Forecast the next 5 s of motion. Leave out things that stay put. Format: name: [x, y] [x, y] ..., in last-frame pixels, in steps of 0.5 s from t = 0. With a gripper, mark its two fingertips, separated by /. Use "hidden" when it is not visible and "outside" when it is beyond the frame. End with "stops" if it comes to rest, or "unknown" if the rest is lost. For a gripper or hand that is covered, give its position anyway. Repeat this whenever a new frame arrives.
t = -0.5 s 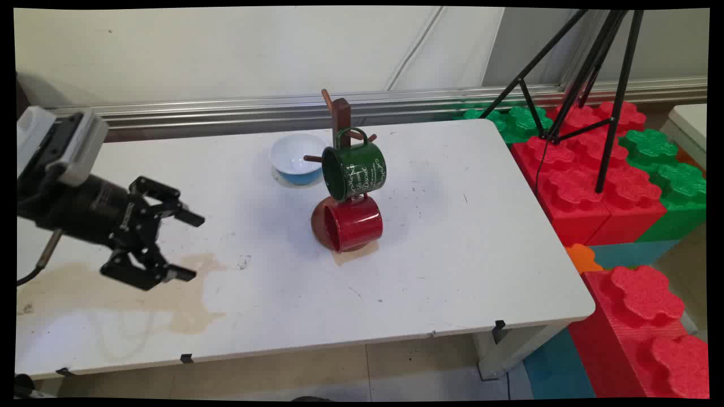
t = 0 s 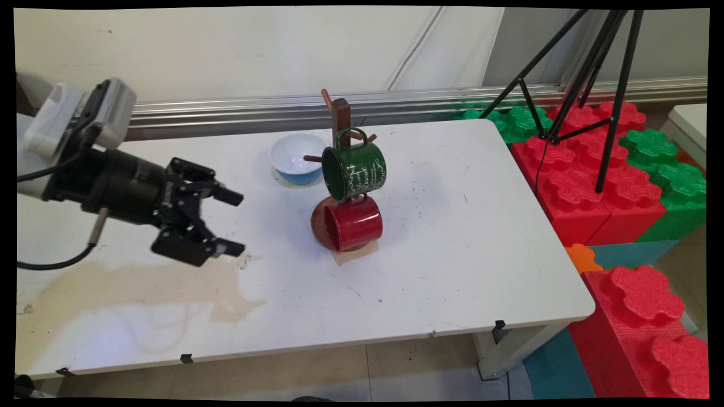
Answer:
black two-finger gripper: [242, 200]/[243, 250] [271, 190]/[280, 235] [297, 180]/[314, 221] [312, 176]/[334, 211] [332, 175]/[355, 205] [346, 173]/[370, 200] [357, 172]/[379, 194] [367, 181]/[372, 185] [363, 182]/[368, 187] [364, 181]/[369, 185] [363, 201]/[367, 205]

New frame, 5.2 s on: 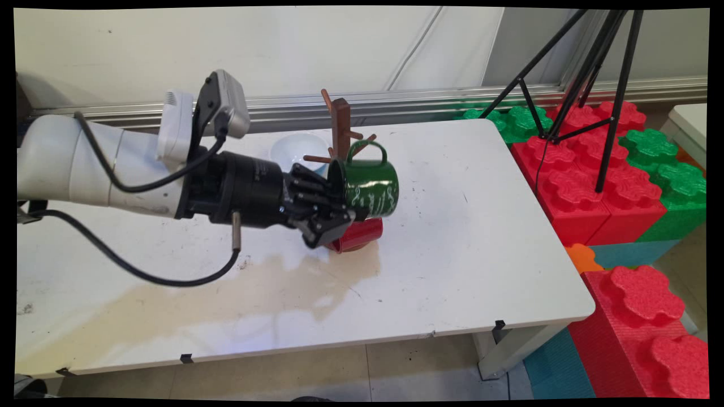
green mug with white pattern: [364, 185] [354, 208] [316, 207] [277, 204] [243, 187] [230, 173] [218, 163] [215, 171] [211, 180] [208, 188] [208, 193]
black two-finger gripper: [363, 209]/[366, 214] [350, 232]/[352, 238] [309, 231]/[309, 236] [267, 226]/[266, 232] [233, 207]/[232, 211] [221, 190]/[220, 195] [212, 177]/[209, 182] [209, 184]/[207, 189] [206, 191]/[204, 196] [204, 198]/[201, 203] [204, 202]/[201, 206]

